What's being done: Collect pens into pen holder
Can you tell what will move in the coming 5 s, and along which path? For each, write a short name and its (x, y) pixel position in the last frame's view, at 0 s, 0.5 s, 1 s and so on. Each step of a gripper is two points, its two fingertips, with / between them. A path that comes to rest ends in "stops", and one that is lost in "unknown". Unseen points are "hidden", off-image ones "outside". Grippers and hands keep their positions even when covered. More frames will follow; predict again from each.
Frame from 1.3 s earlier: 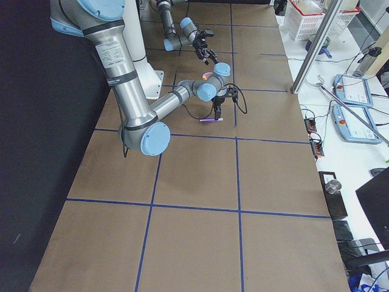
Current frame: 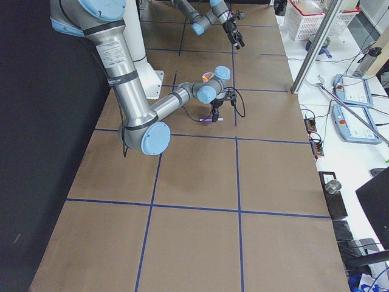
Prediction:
purple pen: (211, 120) (211, 120) (211, 120) (211, 119) (215, 114) (218, 106) (223, 92) (227, 77) (226, 70) (222, 67) (218, 63)
robot's left gripper: (244, 48)/(239, 50) (245, 45)/(241, 47) (246, 44)/(242, 46) (246, 43)/(242, 45) (246, 43)/(243, 45) (244, 44)/(241, 46) (240, 40)/(239, 44) (244, 17)/(242, 23) (244, 2)/(241, 8) outside/(237, 5) outside/(236, 4)
robot's right gripper: (213, 111)/(213, 122) (212, 115)/(213, 121) (212, 117)/(212, 122) (212, 118)/(212, 120) (213, 117)/(213, 119) (221, 103)/(221, 105) (229, 85)/(230, 87) (232, 74)/(232, 76) (228, 67)/(228, 69) (227, 58)/(227, 60) (219, 60)/(220, 62)

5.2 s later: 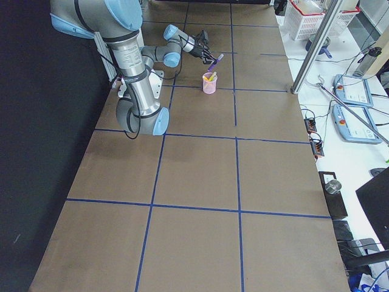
purple pen: (216, 62) (212, 69) (211, 73) (211, 76) (210, 80) hidden hidden hidden hidden (210, 81) (210, 81)
robot's left gripper: outside/(236, 4) outside/(236, 4) outside/(236, 4) outside/(236, 4) outside/(236, 3) outside/(236, 3) outside/(236, 2) outside/(230, 0) outside stops
robot's right gripper: (216, 62)/(216, 64) (211, 70)/(211, 71) (210, 70)/(211, 72) (212, 70)/(212, 72) (214, 66)/(215, 72) (220, 59)/(223, 68) (233, 74)/(236, 84) (235, 105)/(239, 118) (230, 134)/(234, 149) (227, 162)/(230, 181) (226, 174)/(228, 195)

